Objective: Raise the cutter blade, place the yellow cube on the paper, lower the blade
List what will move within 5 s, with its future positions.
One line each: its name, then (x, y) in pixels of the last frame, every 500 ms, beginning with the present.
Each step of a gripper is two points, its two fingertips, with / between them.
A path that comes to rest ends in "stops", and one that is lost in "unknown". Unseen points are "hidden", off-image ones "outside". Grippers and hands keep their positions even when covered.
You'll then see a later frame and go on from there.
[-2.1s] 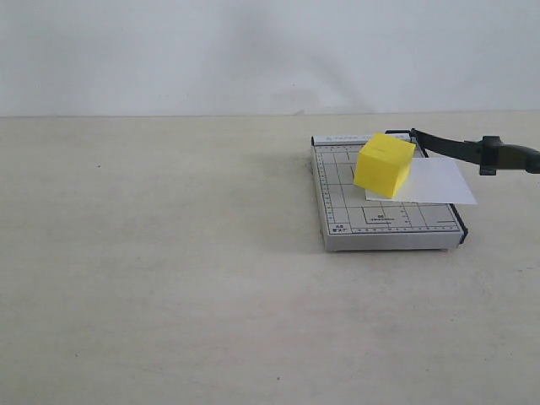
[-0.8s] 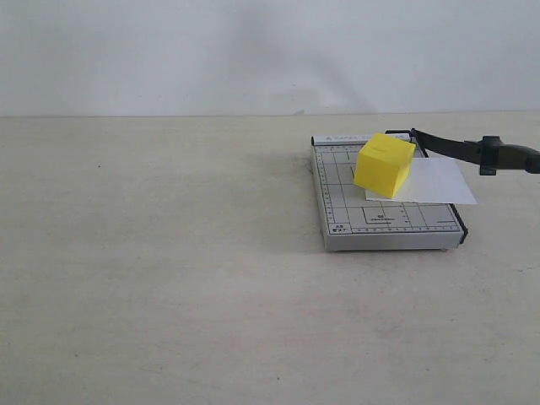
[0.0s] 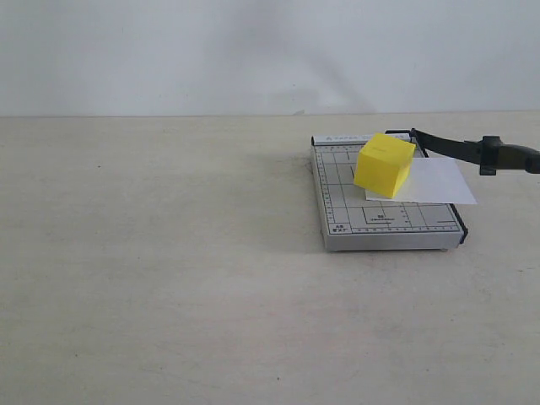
black cutter blade arm with handle: (484, 153) (484, 153) (484, 153) (484, 153) (484, 153) (484, 153) (484, 153) (484, 163) (479, 212) (477, 218) (477, 219)
robot's right gripper: outside outside (433, 30)/(488, 18) (428, 83)/(477, 66) (411, 77)/(459, 74) (411, 94)/(459, 90) (429, 100)/(447, 98) (431, 120)/(448, 118) (428, 192)/(443, 190) (427, 199)/(443, 197) (427, 198)/(442, 196)

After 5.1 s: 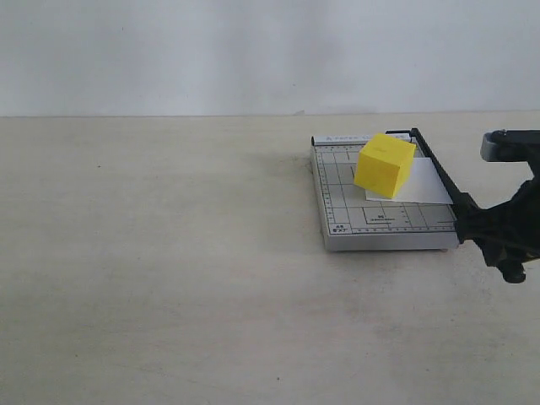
robot's right gripper: (427, 198)/(442, 196) (427, 198)/(442, 196) (425, 205)/(440, 203) (409, 211)/(456, 201) (452, 62)/(462, 60) outside outside outside outside outside outside

